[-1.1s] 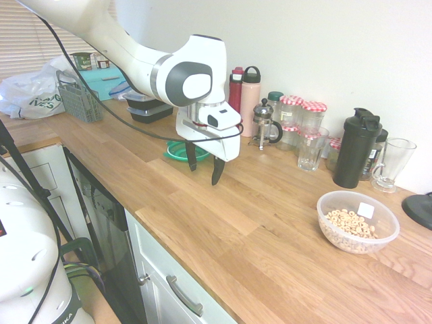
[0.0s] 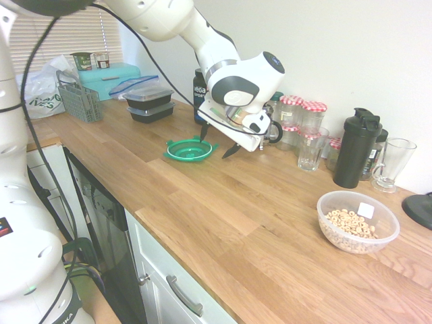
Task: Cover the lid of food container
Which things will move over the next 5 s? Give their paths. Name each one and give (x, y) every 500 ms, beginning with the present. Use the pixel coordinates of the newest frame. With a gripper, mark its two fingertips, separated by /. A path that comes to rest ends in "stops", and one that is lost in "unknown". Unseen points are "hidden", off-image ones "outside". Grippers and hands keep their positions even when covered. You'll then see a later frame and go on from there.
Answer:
green plastic lid: (190, 150) (190, 150) (190, 150) (189, 150) (187, 149) (185, 149) (184, 148) (196, 142) (236, 134) (304, 140) (395, 151)
gripper: (224, 155)/(204, 141) (223, 156)/(205, 142) (216, 157)/(200, 141) (205, 160)/(190, 142) (202, 161)/(189, 144) (200, 158)/(191, 148) (197, 157)/(195, 154) (207, 147)/(206, 147) (255, 128)/(255, 128) (324, 117)/(324, 117) (400, 119)/(400, 120)

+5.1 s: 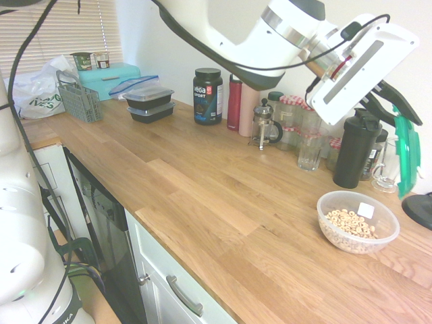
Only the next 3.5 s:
green plastic lid: (407, 153) (403, 182) (395, 192) (382, 196) (373, 198) (357, 204) (352, 211) (352, 211)
gripper: (405, 122)/(405, 122) (399, 142)/(399, 142) (386, 157)/(386, 157) (373, 163)/(373, 163) (361, 165)/(361, 165) (339, 174)/(336, 179) (321, 172)/(308, 182) (288, 160)/(265, 163)

